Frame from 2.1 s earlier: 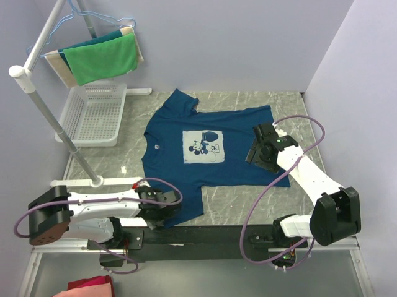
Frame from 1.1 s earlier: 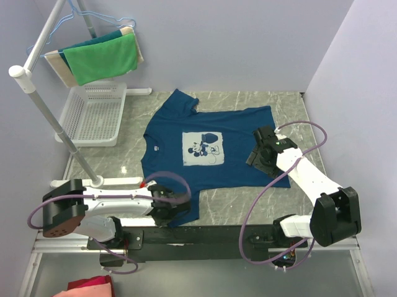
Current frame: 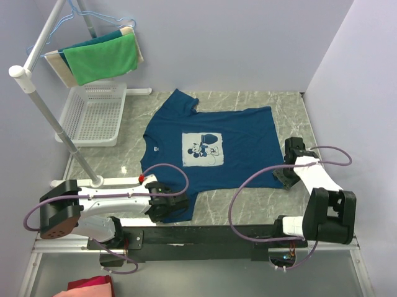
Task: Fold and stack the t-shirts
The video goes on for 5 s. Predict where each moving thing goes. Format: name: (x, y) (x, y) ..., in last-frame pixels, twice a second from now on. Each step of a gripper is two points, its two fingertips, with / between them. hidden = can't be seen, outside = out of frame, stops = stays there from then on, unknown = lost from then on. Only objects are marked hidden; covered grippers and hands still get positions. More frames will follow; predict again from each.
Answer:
blue printed t-shirt: (205, 153) (205, 153) (205, 153) (205, 153) (206, 152) (208, 148) (209, 142) (210, 140) stops
robot's left gripper: (161, 215)/(161, 215) (162, 215)/(162, 215) (161, 215)/(161, 215) (159, 216)/(159, 216) (160, 210)/(160, 210) (162, 177)/(162, 177) (151, 156)/(151, 156) (155, 139)/(155, 139) (155, 137)/(155, 137) (154, 132)/(155, 131) (146, 134)/(161, 126)
robot's right gripper: (276, 181)/(282, 188) (277, 184)/(280, 187) (274, 180)/(281, 188) (278, 185)/(278, 185) (278, 185)/(278, 185) (279, 176)/(279, 176) (278, 168)/(278, 168) (273, 156)/(273, 156) (267, 147)/(267, 147) (268, 146)/(269, 147) (271, 136)/(275, 141)

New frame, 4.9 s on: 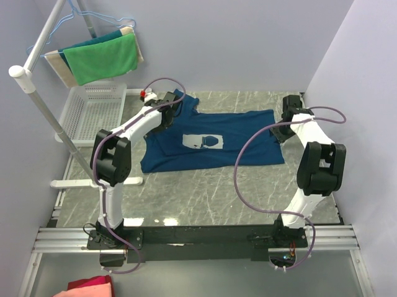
blue printed t-shirt: (210, 138) (210, 138) (210, 138) (210, 139) (211, 145) (212, 151) stops
robot's left gripper: (146, 134)/(161, 126) (143, 152)/(159, 145) (144, 162)/(160, 156) (138, 165)/(154, 159) (135, 172)/(151, 166) (135, 180)/(152, 174) (140, 160)/(159, 152) (153, 171)/(167, 166) (162, 170)/(171, 167) (167, 166)/(168, 166) (163, 167)/(172, 164)
robot's right gripper: (271, 137)/(275, 142) (259, 149)/(263, 153) (255, 160)/(260, 164) (258, 162)/(261, 165) (260, 171)/(263, 173) (261, 176)/(264, 179) (266, 159)/(271, 163) (263, 155)/(267, 158) (263, 157)/(267, 160) stops

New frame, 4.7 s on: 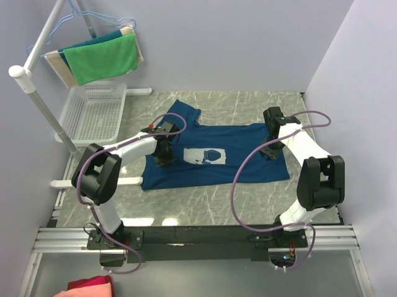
robot's left gripper: (168, 166)/(168, 166) (164, 168)/(172, 165) (167, 169)/(169, 168) (169, 162)/(169, 162) (178, 140)/(178, 140) (185, 139)/(186, 139) (169, 131)/(185, 127) (155, 159)/(170, 154) (152, 171)/(166, 166) (150, 175)/(164, 169) (149, 175)/(162, 168)
robot's right gripper: (263, 157)/(267, 160) (261, 159)/(265, 162) (261, 159)/(265, 162) (261, 160)/(265, 162) (261, 160)/(264, 163) (258, 156)/(262, 159) (252, 156)/(256, 159) (236, 146)/(240, 148) (200, 141)/(204, 142) (176, 142)/(180, 142) (175, 151)/(178, 151)

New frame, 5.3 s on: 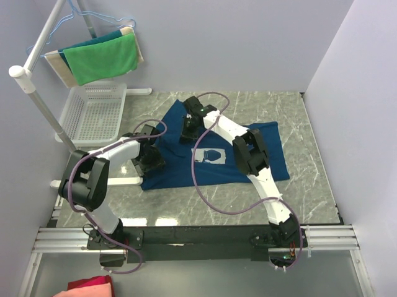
robot's left gripper: (149, 176)/(162, 169) (146, 176)/(159, 169) (150, 149)/(163, 142) (161, 143)/(172, 138) (159, 142)/(170, 138) (154, 144)/(166, 139) (155, 145)/(166, 140) (155, 145)/(164, 140) (155, 145)/(163, 141) (154, 145)/(162, 141) (151, 144)/(164, 137)
robot's right gripper: (180, 142)/(183, 143) (184, 137)/(187, 137) (210, 129)/(214, 130) (224, 136)/(228, 137) (221, 135)/(223, 135) (192, 137)/(199, 137) (182, 143)/(188, 143) (184, 144)/(184, 144) (187, 142)/(187, 142) (191, 139)/(191, 139) (190, 136)/(194, 137)

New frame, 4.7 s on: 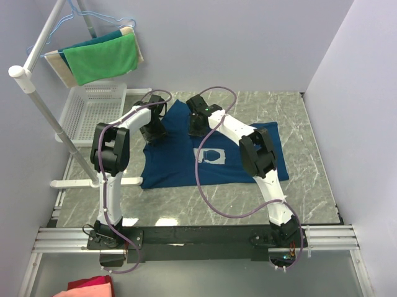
robot's left gripper: (153, 145)/(163, 140) (150, 141)/(163, 134) (152, 115)/(169, 107) (162, 110)/(178, 102) (163, 104)/(179, 99) (174, 109)/(188, 108) (167, 108)/(180, 106) (164, 106)/(179, 103) (163, 105)/(177, 101) (163, 101)/(177, 97) (165, 105)/(174, 102)
robot's right gripper: (191, 137)/(191, 137) (193, 133)/(198, 133) (236, 113)/(243, 116) (245, 114)/(250, 117) (245, 125)/(249, 127) (243, 120)/(245, 122) stops

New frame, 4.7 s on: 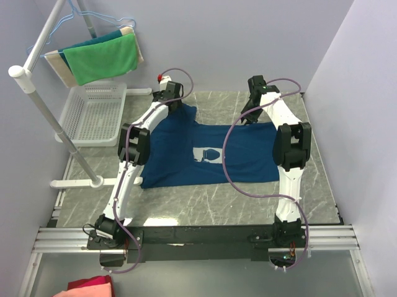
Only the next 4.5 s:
robot's left gripper: (163, 106)/(176, 102) (167, 105)/(171, 103) (169, 104)/(169, 104) (168, 104)/(168, 104) (167, 95)/(167, 95) stops
robot's right gripper: (242, 123)/(245, 124) (242, 120)/(245, 121) (243, 120)/(245, 121) (252, 121)/(256, 124) (263, 121)/(269, 126) (275, 121)/(281, 126) (271, 119)/(277, 125) (271, 120)/(275, 123) (271, 123)/(275, 127) (273, 126)/(273, 126)

